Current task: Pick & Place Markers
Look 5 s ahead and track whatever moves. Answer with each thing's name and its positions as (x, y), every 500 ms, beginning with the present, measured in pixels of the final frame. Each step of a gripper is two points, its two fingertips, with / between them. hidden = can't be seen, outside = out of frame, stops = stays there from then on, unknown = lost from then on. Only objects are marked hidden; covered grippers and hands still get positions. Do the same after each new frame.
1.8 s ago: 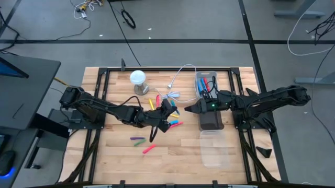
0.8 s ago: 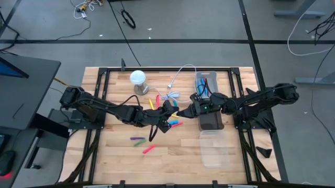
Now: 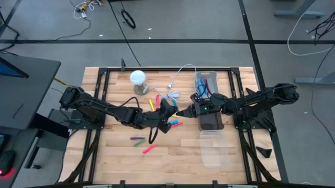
teal marker: (176, 107) (177, 103) (185, 102) (194, 103) (200, 106) (210, 107) (216, 108) (215, 110) hidden (206, 120) (206, 120)
robot's left gripper: (177, 108)/(176, 111) (172, 111)/(172, 117) (163, 111)/(164, 118) stops
robot's right gripper: (176, 114)/(176, 114) (176, 110)/(176, 110) (182, 109)/(182, 109) (193, 107)/(193, 107) (198, 112)/(198, 112) (213, 112)/(213, 112) (218, 115)/(219, 115) (215, 118)/(216, 118) (215, 117)/(215, 117) stops

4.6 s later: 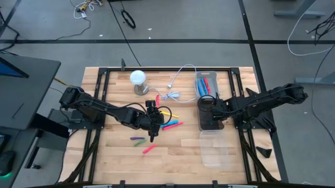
robot's left gripper: (161, 111)/(161, 118) (161, 111)/(161, 118) (161, 115)/(161, 122) (156, 125)/(157, 132) (153, 130)/(155, 136) (151, 130)/(154, 136) (149, 136)/(153, 141) (146, 142)/(151, 147) (147, 146)/(151, 151) (147, 148)/(151, 153) (147, 147)/(149, 149)
robot's right gripper: (213, 118)/(216, 118) (210, 116)/(213, 115) (196, 106)/(198, 104) (183, 105)/(184, 102) (183, 107)/(184, 104) (184, 105)/(185, 102) stops

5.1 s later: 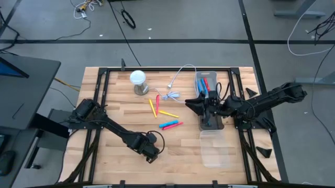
pink marker: hidden hidden (156, 145) (168, 120) (169, 118) (171, 116) (174, 119) (175, 121) (175, 121) (176, 117) (183, 110)
robot's left gripper: (147, 146)/(148, 148) (148, 148)/(149, 150) (159, 138)/(160, 139) (165, 121)/(165, 123) (168, 114)/(167, 116) (169, 113)/(168, 115) (174, 116)/(173, 117) (174, 116)/(173, 117) (174, 117)/(173, 119) (174, 115)/(173, 120) (170, 115)/(170, 123)
robot's right gripper: (185, 103)/(185, 101) (185, 105)/(185, 103) (185, 109)/(185, 107) (185, 109)/(184, 108) (185, 115)/(183, 119) (183, 115)/(183, 120) (177, 116)/(177, 121) (175, 121)/(175, 125) (175, 123)/(175, 123) (174, 121)/(174, 121) (183, 115)/(183, 115)

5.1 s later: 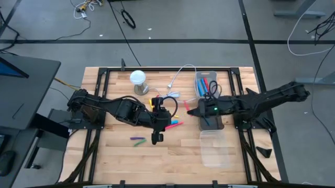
pink marker: (188, 108) (209, 102) (221, 99) hidden hidden hidden hidden hidden (213, 119) stops
robot's left gripper: (170, 116)/(170, 123) (170, 115)/(170, 123) (170, 114)/(170, 121) (170, 114)/(170, 121) (170, 114)/(170, 121) (170, 112)/(171, 119) (170, 112)/(171, 119) (170, 112)/(171, 119) (170, 112)/(171, 119) (161, 114)/(162, 121) (148, 121)/(149, 127)
robot's right gripper: (187, 112)/(187, 112) (210, 107)/(210, 106) (221, 104)/(221, 104) (219, 107)/(219, 107) (216, 114)/(216, 114) (215, 119)/(215, 119) (213, 120)/(214, 120) (209, 121)/(214, 120) (209, 114)/(214, 113) (205, 113)/(210, 110) (203, 113)/(207, 110)

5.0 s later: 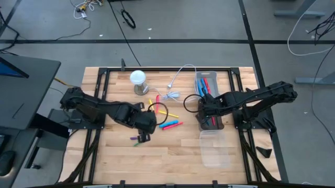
green marker: (140, 143) (140, 143) (140, 143) (140, 143) (140, 143) (140, 143) (140, 143) (143, 141) (150, 129) (159, 115) (163, 101)
robot's left gripper: (148, 121)/(149, 127) (134, 126)/(136, 132) (136, 132)/(137, 138) (136, 139)/(137, 145) (136, 142)/(138, 148) (137, 141)/(139, 146) (137, 142)/(139, 145) (140, 143)/(140, 144) (149, 132)/(149, 133) (159, 116)/(159, 118) (165, 102)/(165, 103)
robot's right gripper: (203, 113)/(207, 110) (201, 113)/(205, 110) (200, 113)/(205, 110) (200, 113)/(204, 110) (199, 113)/(203, 110) (199, 112)/(203, 109) (197, 112)/(201, 109) (195, 113)/(198, 110) (194, 113)/(198, 110) (188, 113)/(191, 109) (173, 110)/(175, 106)

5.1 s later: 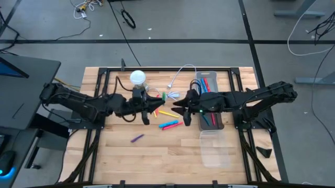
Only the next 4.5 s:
green marker: (164, 98) (165, 97) (174, 100) (178, 103) (177, 103) (192, 98) (207, 93) (213, 96) hidden (208, 119)
robot's left gripper: (165, 101)/(165, 102) (165, 99)/(165, 101) (178, 102)/(178, 104) (178, 104)/(178, 106) (178, 105)/(178, 106) (174, 100)/(175, 106) (169, 98)/(170, 104) stops
robot's right gripper: (171, 109)/(173, 104) (169, 106)/(170, 101) (168, 109)/(169, 104) (169, 112)/(169, 107) (169, 110)/(169, 109) (176, 105)/(176, 104) (200, 93)/(201, 92) (209, 96)/(209, 95) (214, 108)/(215, 107) (213, 114)/(213, 114)

